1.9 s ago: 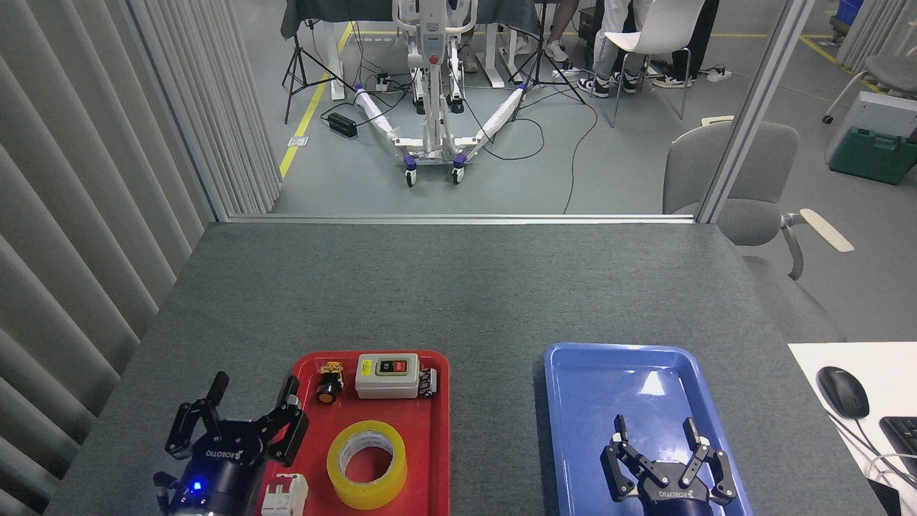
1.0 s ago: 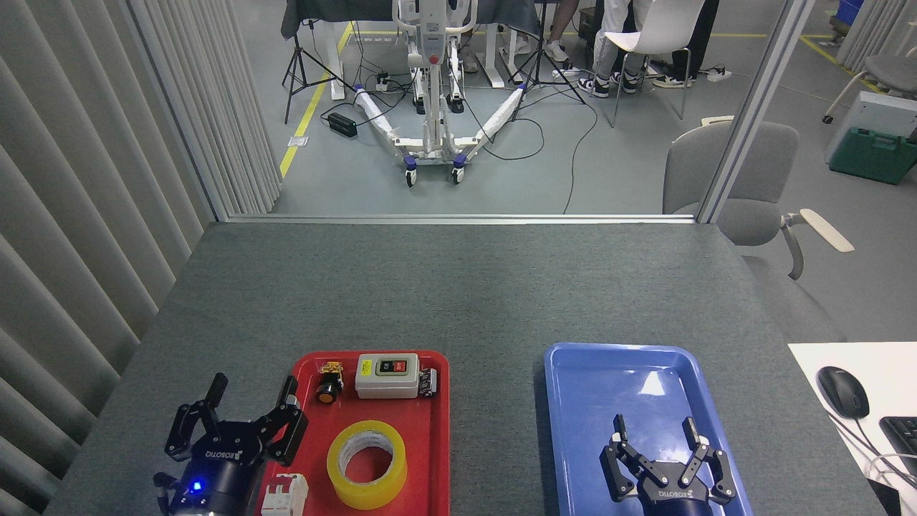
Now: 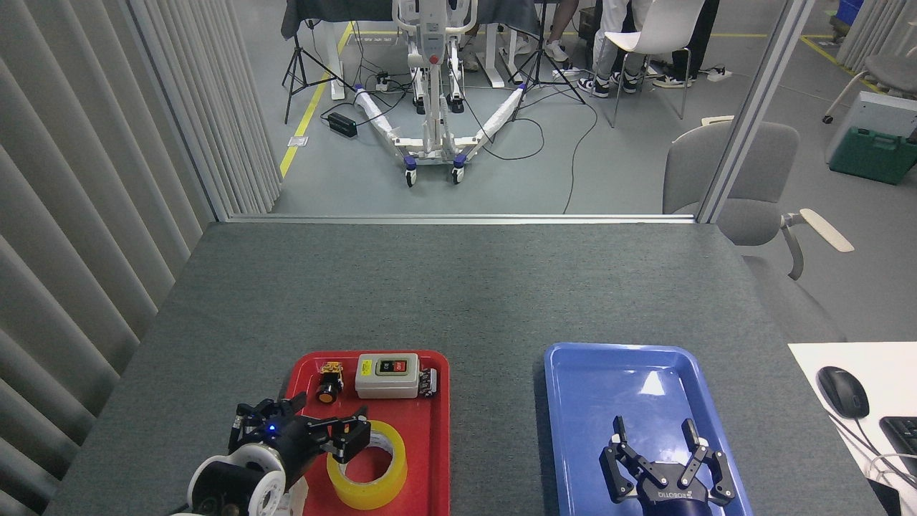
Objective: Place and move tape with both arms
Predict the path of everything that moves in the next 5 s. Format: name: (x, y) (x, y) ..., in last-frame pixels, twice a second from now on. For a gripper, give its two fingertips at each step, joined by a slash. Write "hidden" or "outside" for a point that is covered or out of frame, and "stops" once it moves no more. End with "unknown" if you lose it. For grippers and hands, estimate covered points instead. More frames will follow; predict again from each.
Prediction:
yellow tape roll: (367, 464) (367, 464) (367, 464) (368, 470) (386, 464) (465, 440) (491, 413) (503, 412) (516, 429) (526, 448) (532, 457)
robot's left gripper: (308, 398)/(364, 409) (336, 414)/(390, 425) (324, 432)/(376, 443) (338, 456)/(343, 457) (350, 454)/(350, 454) (446, 416)/(448, 418) (472, 387)/(472, 387) (483, 391)/(483, 391) (495, 395)/(495, 395) (508, 424)/(508, 424) (503, 424)/(512, 435)
robot's right gripper: (684, 419)/(620, 417) (684, 419)/(620, 417) (683, 420)/(619, 418) (684, 420)/(620, 418) (684, 420)/(620, 418) (684, 412)/(619, 414) (618, 423)/(572, 470) (577, 438)/(540, 505) (562, 439)/(525, 507) (525, 461)/(511, 486) (509, 491)/(509, 491)

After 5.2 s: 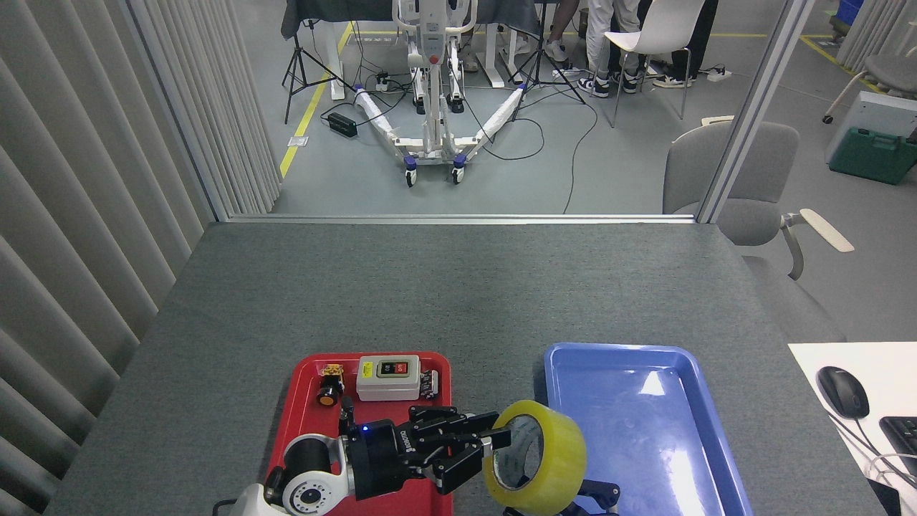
yellow tape roll: (534, 457) (548, 462) (608, 435) (648, 422) (653, 428) (628, 433) (614, 446) (620, 453) stops
robot's left gripper: (481, 410)/(508, 448) (440, 363)/(473, 374) (306, 378)/(347, 372) (237, 416)/(301, 406) (224, 401)/(290, 396) (247, 390)/(314, 396) stops
robot's right gripper: (511, 490)/(511, 490) (513, 488)/(513, 488) (564, 442)/(564, 442) (623, 448)/(623, 448) (620, 439)/(620, 439) (656, 433)/(604, 448) (676, 400)/(623, 411) (717, 390)/(655, 392) (723, 396)/(657, 396) (721, 405)/(656, 405) (719, 407)/(654, 407)

